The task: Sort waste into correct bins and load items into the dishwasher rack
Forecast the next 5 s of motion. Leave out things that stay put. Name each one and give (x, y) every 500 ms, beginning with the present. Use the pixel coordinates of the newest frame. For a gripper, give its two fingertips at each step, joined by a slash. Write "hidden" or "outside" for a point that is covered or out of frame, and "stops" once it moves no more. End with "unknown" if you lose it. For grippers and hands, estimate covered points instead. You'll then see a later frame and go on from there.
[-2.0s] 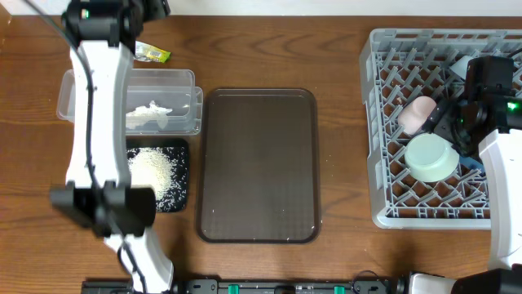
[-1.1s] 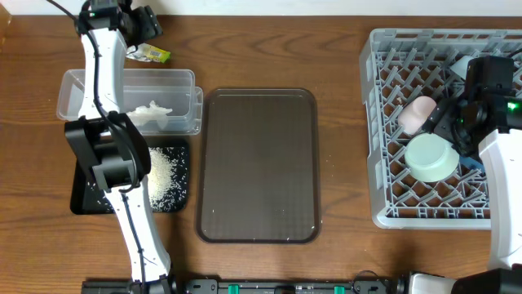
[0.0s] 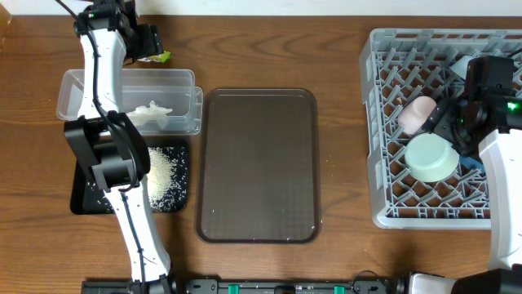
clear plastic bin: (130, 102) (129, 106) (129, 107) (128, 112) (127, 118) (127, 123) stops
black tray with rice: (130, 176) (130, 176) (130, 176) (130, 179) (132, 186) (133, 191) stops
robot's left gripper: (131, 53)/(158, 47) (136, 65)/(164, 59) (135, 57)/(163, 51) (131, 69)/(160, 63) (135, 89)/(163, 82) (138, 84)/(166, 77) (133, 42)/(160, 26) (138, 65)/(154, 37) (149, 68)/(160, 38) (151, 55)/(156, 39) (152, 54)/(155, 45)

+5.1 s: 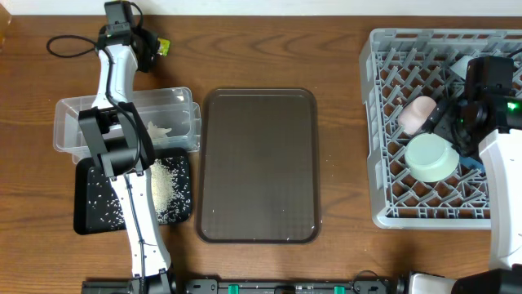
yellow-green snack wrapper: (149, 43) (149, 40) (149, 38) (149, 36) (150, 35) (151, 33) (152, 32) (152, 33) (157, 36) (122, 24) (115, 70)
robot's left gripper: (152, 51)/(153, 47) (152, 50)/(152, 50) (147, 56)/(155, 37) (144, 46)/(152, 25) (146, 45)/(153, 24) (150, 43)/(156, 23) (150, 42)/(155, 21) (154, 36)/(156, 30) (161, 37)/(161, 37) (120, 13)/(120, 12) (98, 81)/(99, 80)

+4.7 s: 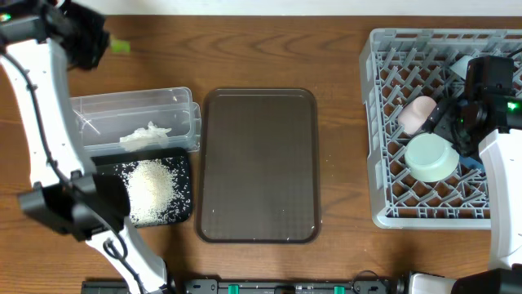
yellow-green snack wrapper: (106, 44) (120, 87) (134, 115) (143, 118) stops
robot's left gripper: (107, 45)/(107, 44) (105, 94)/(105, 93) (113, 121)/(122, 101) (94, 126)/(108, 103) (110, 224)/(133, 190) (110, 241)/(137, 201) (127, 205)/(165, 184) (151, 165)/(191, 167) (136, 174)/(176, 170) (131, 171)/(171, 165) (131, 171)/(172, 165)

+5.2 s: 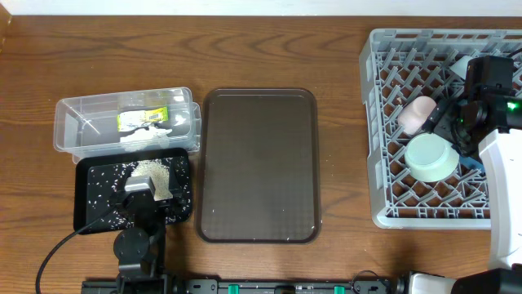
robot's right gripper: (437, 126)/(481, 151) (437, 126)/(481, 151) (438, 125)/(481, 150) (433, 119)/(469, 146) (397, 149)/(435, 159) (391, 161)/(429, 168) (390, 165)/(431, 169) stops

